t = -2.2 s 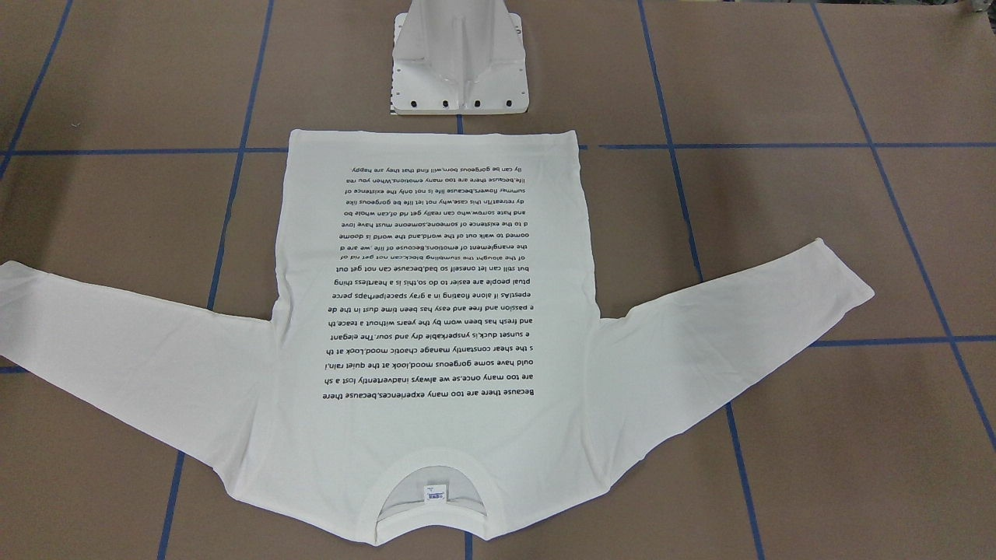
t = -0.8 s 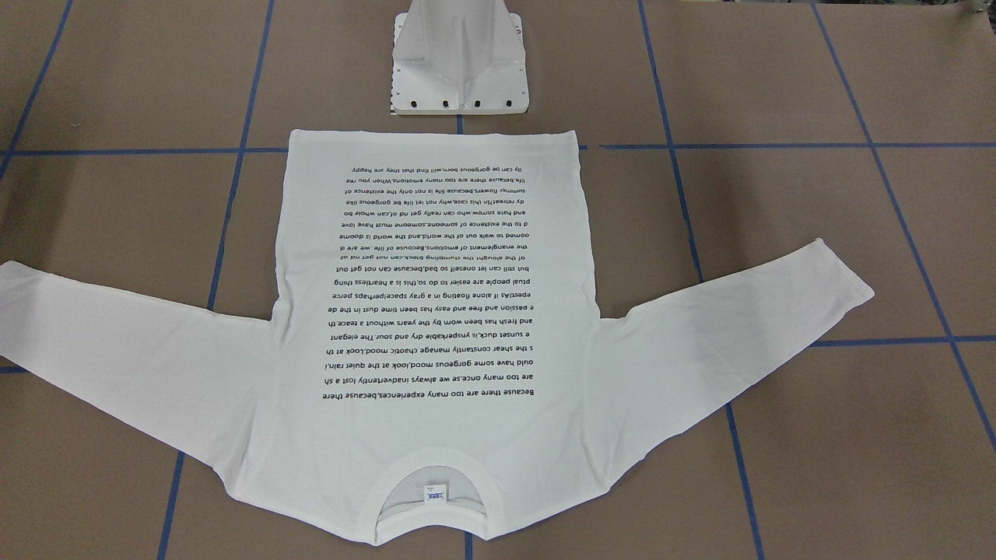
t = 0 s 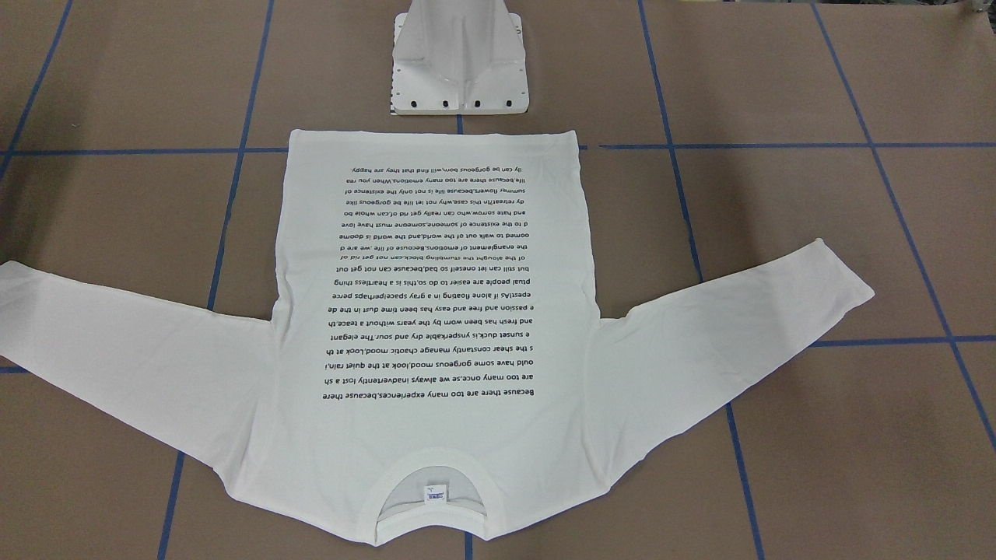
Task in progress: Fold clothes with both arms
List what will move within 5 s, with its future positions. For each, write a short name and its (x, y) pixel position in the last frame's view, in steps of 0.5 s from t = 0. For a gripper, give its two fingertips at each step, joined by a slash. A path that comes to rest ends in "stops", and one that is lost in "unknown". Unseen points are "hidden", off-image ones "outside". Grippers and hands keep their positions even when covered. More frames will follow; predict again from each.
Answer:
white printed long-sleeve shirt: (431, 341) (431, 341) (431, 341) (431, 341) (431, 341) (431, 341) (444, 341) (460, 342) (475, 342) stops
robot's right gripper: outside outside outside outside outside outside (18, 305)/(15, 306) (158, 303)/(155, 304) (374, 287)/(371, 288) (498, 306)/(495, 307) (527, 341)/(524, 342)

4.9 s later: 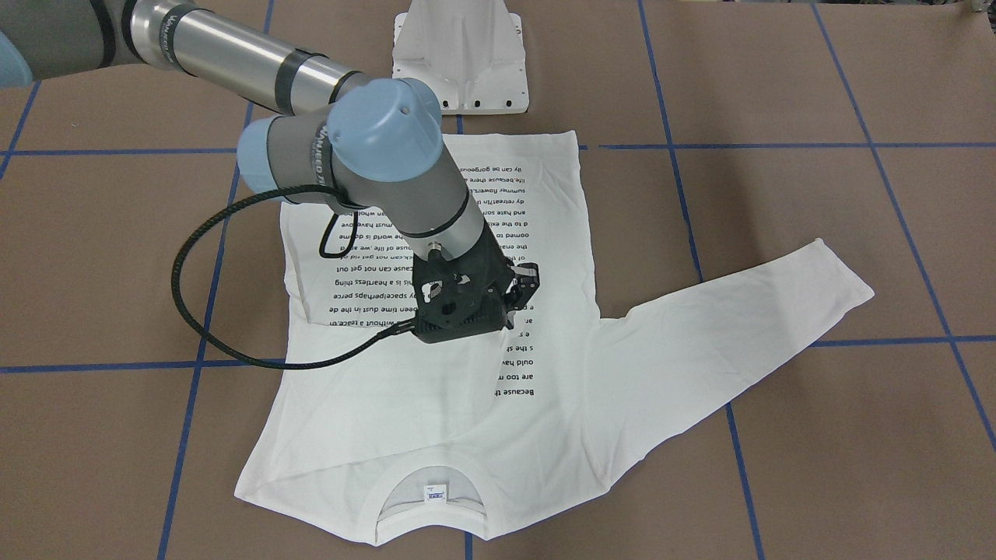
robot's left gripper: outside outside outside outside outside/(961, 267) (905, 257)/(860, 256) (870, 257)/(823, 255) (875, 269)/(828, 269) (872, 273)/(830, 274) (860, 276)/(835, 276) (842, 275)/(841, 275)
robot's right gripper: (519, 337)/(517, 337) (571, 331)/(569, 332) (620, 317)/(583, 330) (616, 319)/(554, 336) (488, 336)/(422, 348) (303, 330)/(232, 342) (225, 316)/(152, 330) (218, 311)/(145, 325) stops

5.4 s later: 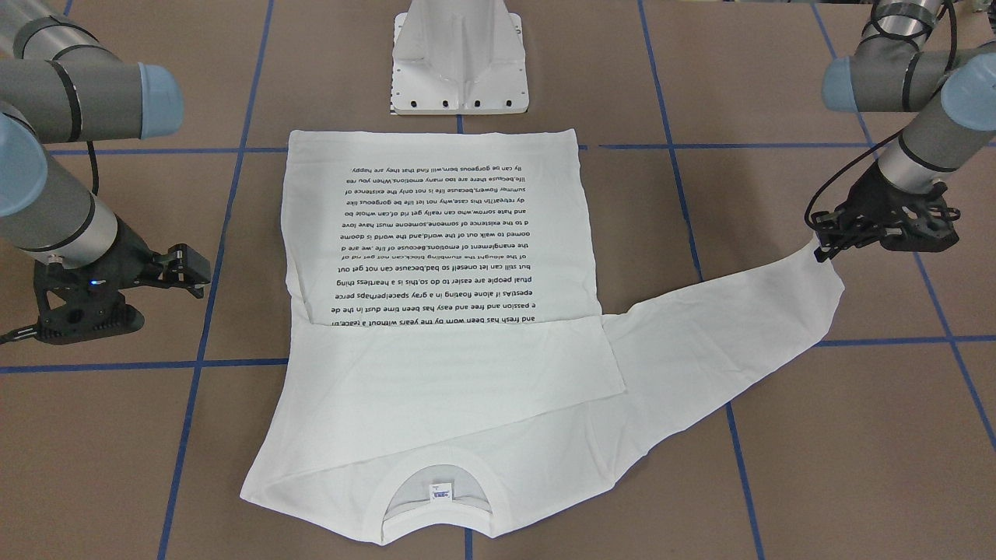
white printed long-sleeve shirt: (479, 342) (465, 342) (452, 342) (446, 341) (440, 340) stops
robot's left gripper: (822, 261)/(821, 261) (738, 269)/(737, 268) (598, 247)/(597, 247) (467, 219)/(465, 218) (421, 232)/(419, 231) (364, 227)/(362, 227) (354, 264)/(352, 264) (341, 265)/(340, 265) (339, 267)/(326, 265) (367, 270)/(303, 257) (465, 252)/(407, 241)
robot's right gripper: (200, 293)/(128, 306) (155, 246)/(84, 255) (130, 225)/(59, 233) (125, 226)/(55, 233) (128, 240)/(59, 247) (126, 244)/(58, 252) (128, 245)/(59, 253) (131, 246)/(63, 254) (137, 246)/(68, 256) (153, 246)/(85, 257) (241, 223)/(182, 229)

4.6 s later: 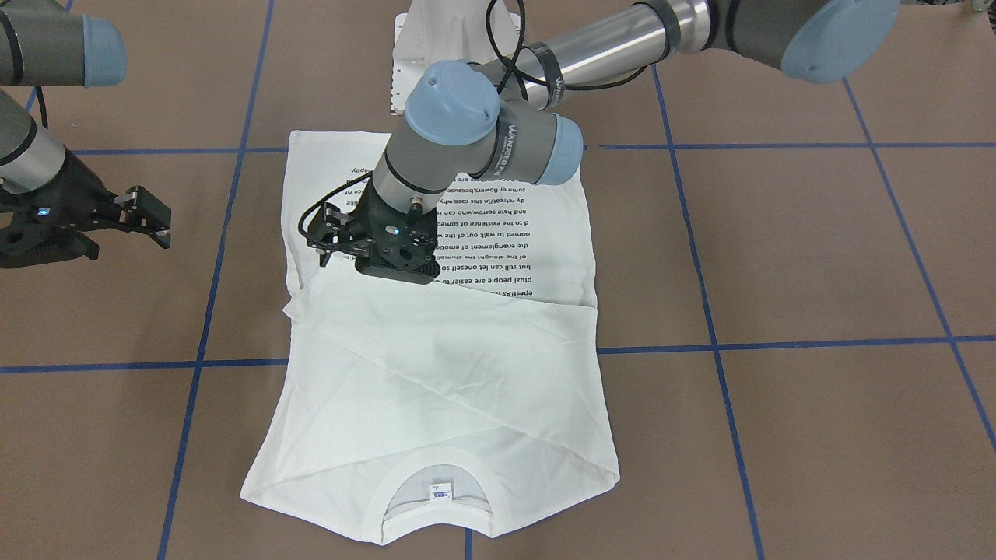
robot's left gripper: (382, 273)/(319, 261) (491, 238)/(433, 226) (557, 174)/(499, 161) (567, 159)/(508, 146) (568, 160)/(509, 147) (567, 161)/(509, 149) (567, 164)/(509, 151) (567, 164)/(509, 152) (567, 164)/(509, 152) (568, 164)/(510, 152) (577, 163)/(523, 158)
robot's right gripper: (165, 244)/(99, 254) (265, 212)/(207, 217) (317, 156)/(266, 156) (326, 148)/(279, 146) (322, 153)/(281, 151) (324, 149)/(286, 147) (319, 149)/(289, 147) (316, 150)/(286, 147) (307, 149)/(297, 148) (304, 142)/(303, 142) (307, 137)/(306, 137)

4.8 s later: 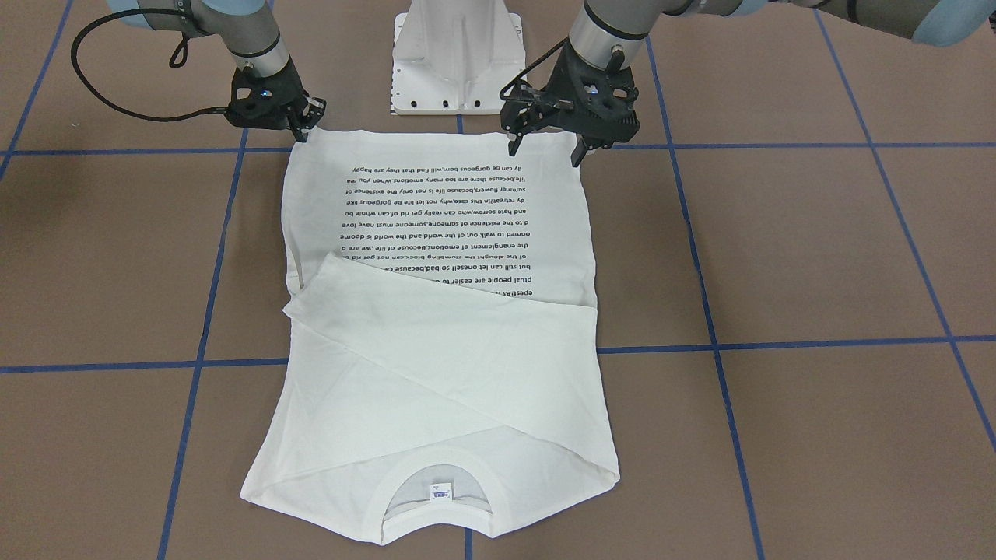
white printed long-sleeve shirt: (437, 339) (437, 339) (437, 339) (437, 339) (437, 339) (437, 339) (437, 338) (438, 332) (444, 304) (449, 277) (453, 258)
robot's left gripper: (573, 166)/(516, 155) (573, 149)/(523, 149) (586, 136)/(542, 139) (588, 137)/(550, 141) (581, 139)/(551, 142) (580, 142)/(554, 144) (574, 143)/(559, 145) (557, 132)/(556, 132) (557, 90)/(556, 90) (558, 44)/(557, 44) (564, 41)/(563, 41)
robot's right gripper: (305, 140)/(304, 140) (309, 136)/(308, 136) (306, 139)/(305, 139) (305, 140)/(304, 140) (304, 141)/(303, 140) (303, 141)/(302, 141) (303, 141)/(302, 141) (297, 143)/(296, 143) (287, 126)/(286, 126) (292, 72)/(290, 72) (288, 74)/(287, 75)

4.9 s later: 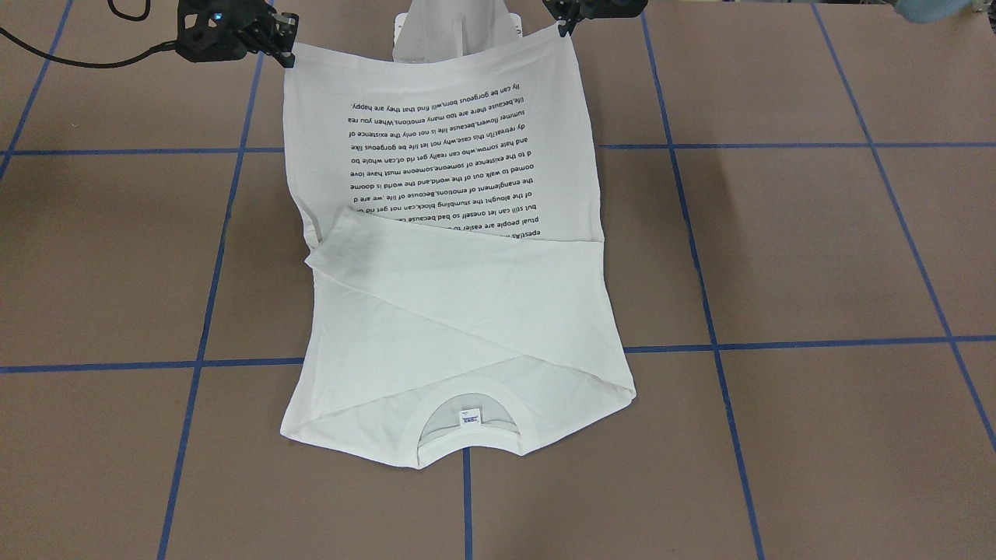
white printed long-sleeve shirt: (453, 255) (454, 268) (455, 282) (457, 305) (459, 328) (461, 344) stops
robot's left gripper: (564, 37)/(562, 37) (578, 74)/(576, 74) (614, 125)/(612, 126) (626, 206)/(625, 207) (651, 293)/(650, 293) (652, 350)/(650, 350) (658, 380)/(657, 380) (651, 385)/(649, 386) (648, 385)/(646, 385) (655, 383)/(640, 388) (677, 367)/(627, 384)
robot's right gripper: (290, 69)/(289, 69) (291, 116)/(290, 116) (278, 177)/(277, 177) (270, 266)/(269, 266) (271, 332)/(269, 332) (279, 381)/(277, 381) (272, 401)/(271, 401) (274, 403)/(272, 403) (284, 400)/(283, 400) (297, 401)/(276, 397) (318, 364)/(260, 359)

